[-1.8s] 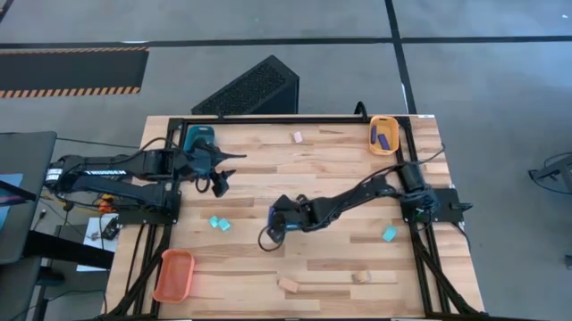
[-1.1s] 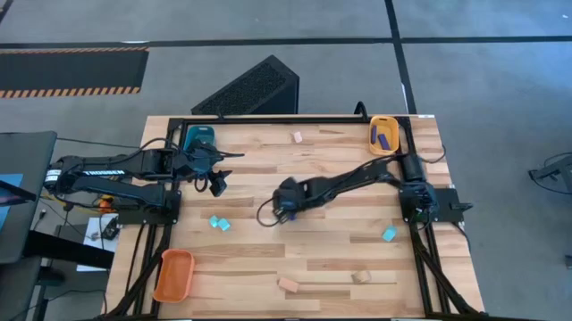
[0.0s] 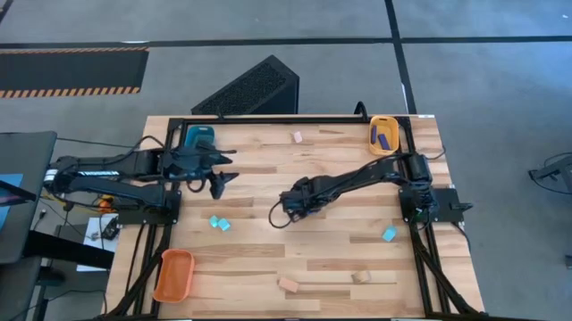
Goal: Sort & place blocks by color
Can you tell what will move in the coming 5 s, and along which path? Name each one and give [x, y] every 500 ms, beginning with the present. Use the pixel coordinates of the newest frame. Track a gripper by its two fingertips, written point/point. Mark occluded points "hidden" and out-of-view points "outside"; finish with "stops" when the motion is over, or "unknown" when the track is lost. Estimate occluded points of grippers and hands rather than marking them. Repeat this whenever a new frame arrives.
robot's left gripper: [232, 162]/[238, 173] [227, 159]/[233, 171] [227, 159]/[233, 172] [231, 155]/[238, 166] [234, 130]/[242, 139] [233, 127]/[241, 136] [239, 138]/[245, 148] [256, 145]/[257, 157] [283, 159]/[283, 171] [279, 150]/[279, 160] [275, 169]/[279, 178]
robot's right gripper: [305, 208]/[318, 200] [306, 213]/[312, 209] [327, 186]/[330, 183] [352, 134]/[355, 132] [378, 139]/[382, 136] [376, 139]/[390, 135] [338, 153]/[351, 150] [336, 198]/[346, 191] [350, 221]/[357, 214] [351, 228]/[353, 223] [380, 221]/[385, 218]

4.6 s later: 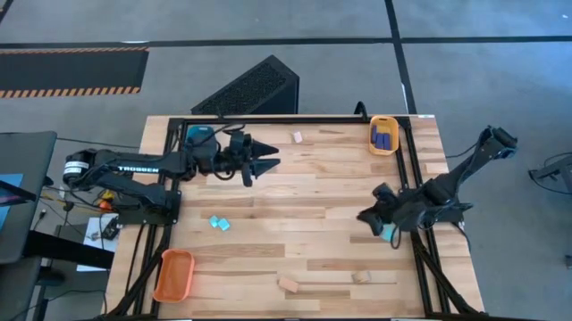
teal wedge block: [389, 234] hidden hidden hidden hidden hidden hidden [330, 219] [321, 221] [309, 222] [303, 219]
robot's left gripper: [278, 151]/[280, 160] [269, 171]/[276, 178] [268, 191]/[275, 195] [269, 195]/[276, 199] [269, 195]/[276, 200] [269, 193]/[276, 199] [271, 183]/[278, 188] [276, 193]/[283, 199] [297, 212]/[300, 215] [297, 220]/[302, 227] [299, 212]/[306, 218]
robot's right gripper: [356, 218]/[359, 214] [382, 224]/[387, 220] [390, 237]/[398, 226] [375, 242]/[384, 233] [372, 239]/[369, 225] [376, 240]/[371, 226] [365, 245]/[365, 237] [347, 239]/[349, 231] [319, 223]/[322, 215] [305, 228]/[306, 218] [304, 227]/[304, 217]

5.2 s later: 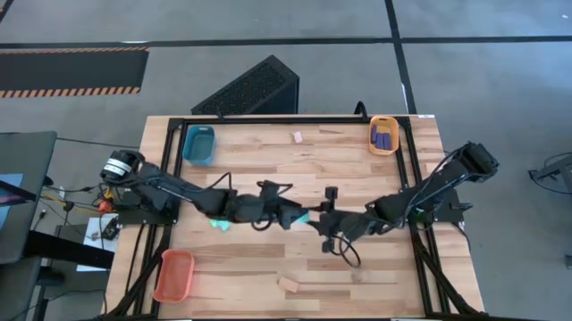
teal wedge block: [302, 217] [301, 209] [300, 200] [299, 191] [299, 192] hidden hidden hidden [198, 144] [198, 143] hidden
robot's left gripper: [302, 205]/[308, 210] [305, 198]/[308, 200] [304, 191]/[312, 193] [305, 194]/[310, 196] [306, 193]/[310, 195] [308, 192]/[311, 194] [287, 176]/[290, 178] [216, 129]/[221, 131] [205, 134]/[213, 137] [247, 124]/[253, 128] [277, 131]/[283, 136]
robot's right gripper: [302, 221]/[303, 212] [300, 209]/[301, 199] [299, 199]/[300, 189] [300, 194]/[302, 185] [300, 197]/[302, 187] [297, 200]/[299, 191] [299, 193]/[304, 181] [311, 180]/[320, 172] [312, 176]/[321, 172] [309, 185]/[317, 181] [318, 204]/[322, 200]

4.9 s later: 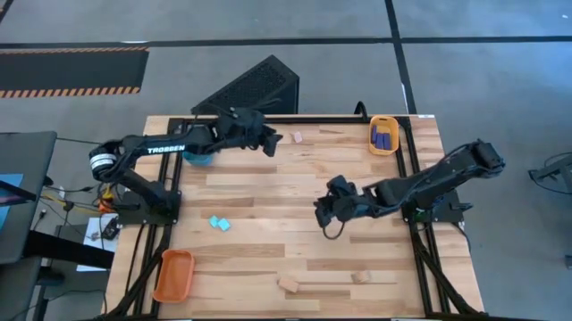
teal cube: [223, 225] [223, 225] [223, 225] [223, 225] hidden hidden hidden hidden hidden [206, 137] [206, 137]
robot's left gripper: [276, 131]/[282, 135] [291, 140]/[297, 144] [268, 154]/[272, 160] [245, 187]/[250, 193] [222, 216]/[230, 226] [217, 219]/[225, 229] [226, 207]/[229, 211] [218, 159]/[222, 164] [195, 142]/[204, 146] [219, 162]/[226, 170] [222, 209]/[223, 219]
robot's right gripper: [313, 203]/[318, 199] [325, 198]/[331, 192] [336, 200]/[346, 195] [341, 206]/[351, 200] [328, 206]/[336, 198] [326, 208]/[334, 200] [321, 206]/[328, 200] [319, 199]/[326, 196] [319, 195]/[325, 192] [320, 197]/[326, 193] [321, 199]/[327, 194]

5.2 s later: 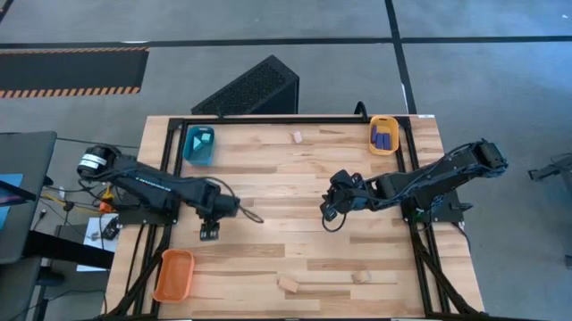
robot's left gripper: [215, 215]/[215, 226] [214, 215]/[212, 228] [213, 216]/[211, 227] [242, 204]/[242, 208] [260, 161]/[262, 165] [244, 116]/[248, 119] [217, 117]/[222, 120] [203, 136]/[209, 139] [204, 134]/[216, 138] [252, 129]/[260, 133] [260, 157]/[267, 162]
robot's right gripper: [321, 196]/[327, 191] [320, 195]/[325, 190] [320, 200]/[325, 195] [317, 204]/[322, 200] [318, 223]/[324, 219] [325, 197]/[330, 196] [328, 178]/[334, 177] [333, 170]/[338, 169] [336, 199]/[341, 196] [344, 242]/[348, 238] [331, 259]/[335, 254]

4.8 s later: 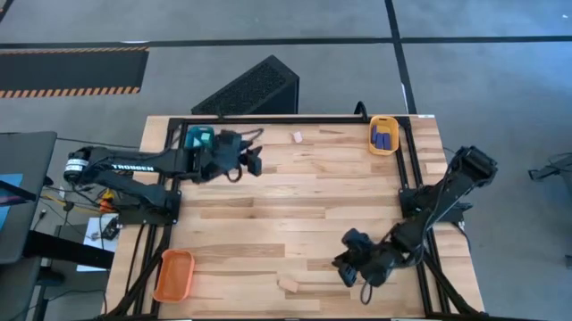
robot's left gripper: [253, 142]/[261, 147] [274, 180]/[279, 185] [245, 176]/[247, 180] [223, 200]/[224, 205] [223, 225]/[222, 230] [223, 246]/[222, 251] [226, 238]/[224, 249] [246, 203]/[246, 214] [283, 208]/[283, 222] [274, 223]/[277, 234] [268, 231]/[272, 242]
robot's right gripper: [331, 263]/[334, 259] [334, 260]/[337, 255] [324, 244]/[327, 242] [313, 256]/[317, 255] [339, 277]/[346, 272] [367, 289]/[371, 273] [354, 284]/[359, 272] [370, 290]/[375, 280] [376, 283]/[378, 271] [375, 276]/[374, 264] [371, 287]/[363, 268]

